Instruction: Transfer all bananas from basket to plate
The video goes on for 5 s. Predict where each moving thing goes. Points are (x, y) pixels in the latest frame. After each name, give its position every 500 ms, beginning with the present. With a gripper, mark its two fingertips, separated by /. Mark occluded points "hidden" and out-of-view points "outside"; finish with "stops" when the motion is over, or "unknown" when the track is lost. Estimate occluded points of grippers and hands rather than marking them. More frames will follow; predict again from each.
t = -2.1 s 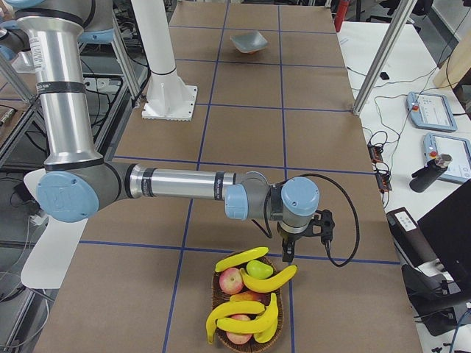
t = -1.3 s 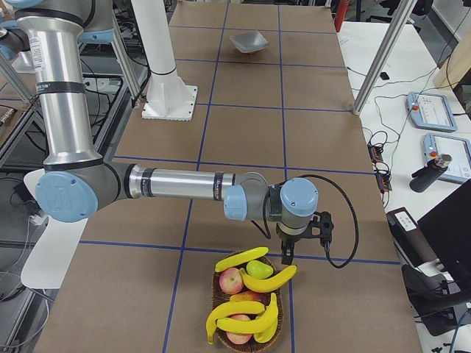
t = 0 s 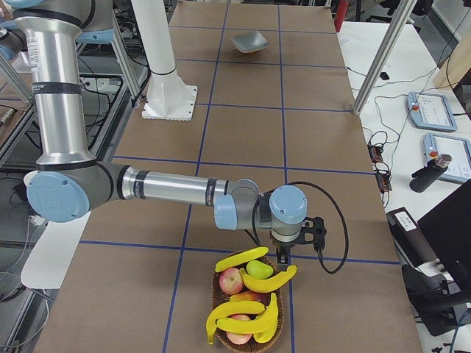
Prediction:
robot's right gripper: (282, 236)/(281, 264) (277, 242)/(278, 271) (263, 264)/(264, 295) (250, 289)/(250, 322) (241, 302)/(240, 336) (235, 312)/(234, 346) (233, 313)/(231, 347) (233, 312)/(231, 346) (233, 310)/(231, 344) (234, 308)/(232, 341) (233, 309)/(231, 340)

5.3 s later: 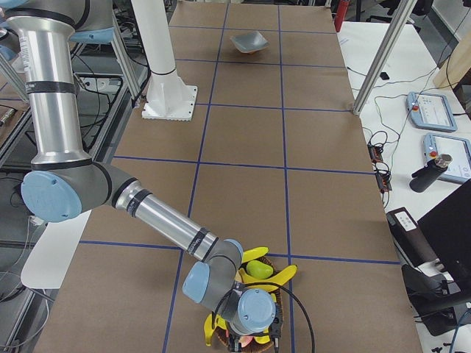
yellow banana: (251, 319) (258, 317) (266, 315) (273, 313) (283, 257) (293, 194) (304, 131) (298, 104) (288, 91) (277, 77) (275, 74)
robot's left gripper: outside outside outside outside outside outside/(287, 4) (293, 20)/(295, 25) (291, 42)/(295, 42) (287, 54)/(293, 47) (277, 64)/(284, 54) (272, 68)/(280, 56)
robot's right gripper: (232, 312)/(231, 338) (233, 317)/(232, 331) (241, 313)/(240, 328) (256, 310)/(257, 325) (314, 258)/(317, 271) (320, 179)/(322, 188) (297, 127)/(298, 134) (278, 96)/(278, 103) (268, 83)/(268, 90) (264, 77)/(264, 85) (263, 75)/(264, 83)

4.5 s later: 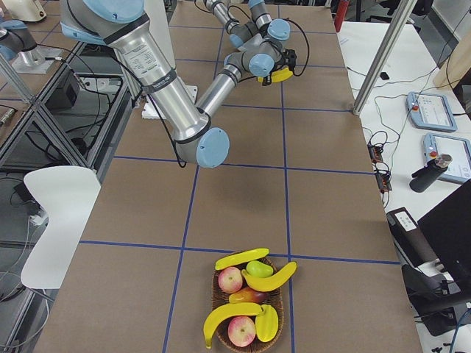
robot's left gripper: (276, 65)/(284, 55) (272, 69)/(280, 56) (270, 72)/(278, 59) (271, 73)/(279, 60) (274, 74)/(281, 60) (276, 73)/(284, 59) (278, 74)/(285, 62) (279, 74)/(285, 63) (280, 73)/(284, 66) stops
robot's right gripper: (264, 77)/(264, 85) (263, 75)/(263, 82) (261, 72)/(261, 79) (259, 70)/(259, 77) (257, 69)/(257, 77) (256, 69)/(256, 77) (256, 69)/(256, 77) (256, 70)/(256, 78) (256, 70)/(256, 78) (257, 65)/(256, 79) (259, 61)/(257, 78)

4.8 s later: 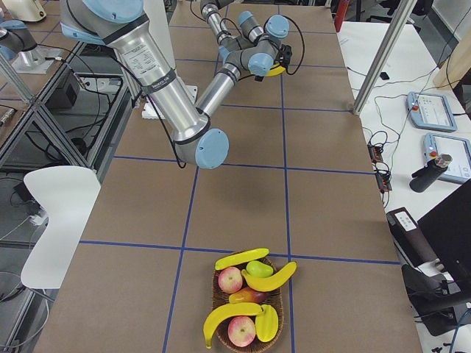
yellow banana: (271, 71) hidden hidden hidden (255, 29) (252, 34) (250, 41) stops
robot's left gripper: (280, 73)/(284, 67) (282, 77)/(286, 72) (285, 66)/(290, 63) (273, 41)/(276, 41) (262, 28)/(265, 30) (257, 32)/(259, 36) (258, 36)/(260, 41) (261, 28)/(264, 36) (265, 9)/(266, 17) (266, 5)/(266, 13) (267, 5)/(267, 13)
robot's right gripper: (258, 61)/(257, 79) (262, 57)/(260, 75) (275, 66)/(273, 86) (286, 96)/(286, 115) (293, 118)/(294, 137) (295, 126)/(297, 145) (295, 128)/(298, 147) (298, 135)/(301, 154) (296, 161)/(301, 181) (291, 209)/(299, 232) (290, 238)/(300, 262)

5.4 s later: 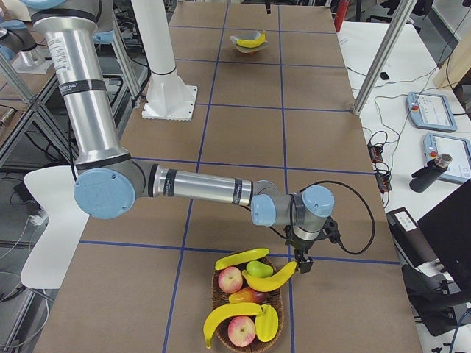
yellow banana: (269, 280) (269, 280) (269, 280) (269, 280) (269, 280) (269, 280) (269, 280) (269, 280) (270, 278) (280, 267) (298, 247)
robot's right gripper: (288, 245)/(297, 269) (284, 256)/(295, 280) (282, 261)/(293, 285) (278, 265)/(290, 288) (276, 266)/(288, 289) (276, 264)/(288, 287) (276, 267)/(288, 290) (276, 267)/(287, 289) (278, 275)/(283, 285) (282, 275)/(288, 286) (300, 258)/(307, 268)

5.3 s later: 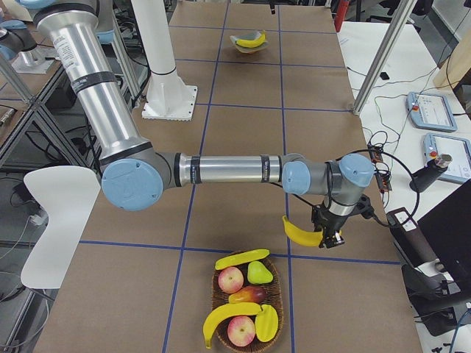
yellow banana: (308, 236) (317, 169) (308, 133) (297, 102) (280, 76) (275, 67) (274, 64) (273, 61) (272, 59) stops
robot's left gripper: (273, 6)/(273, 13) (278, 8)/(280, 15) (277, 25)/(281, 28) (268, 40)/(274, 41) (261, 47)/(265, 47) (254, 51)/(258, 50) (248, 55)/(250, 53) (247, 57)/(249, 55) (248, 58)/(250, 56) stops
robot's right gripper: (315, 235)/(321, 245) (322, 167)/(325, 176) (309, 129)/(310, 137) (292, 98)/(294, 106) (274, 74)/(277, 81) (271, 68)/(273, 75) (270, 65)/(273, 72) (270, 61)/(273, 69) (269, 59)/(272, 66) stops

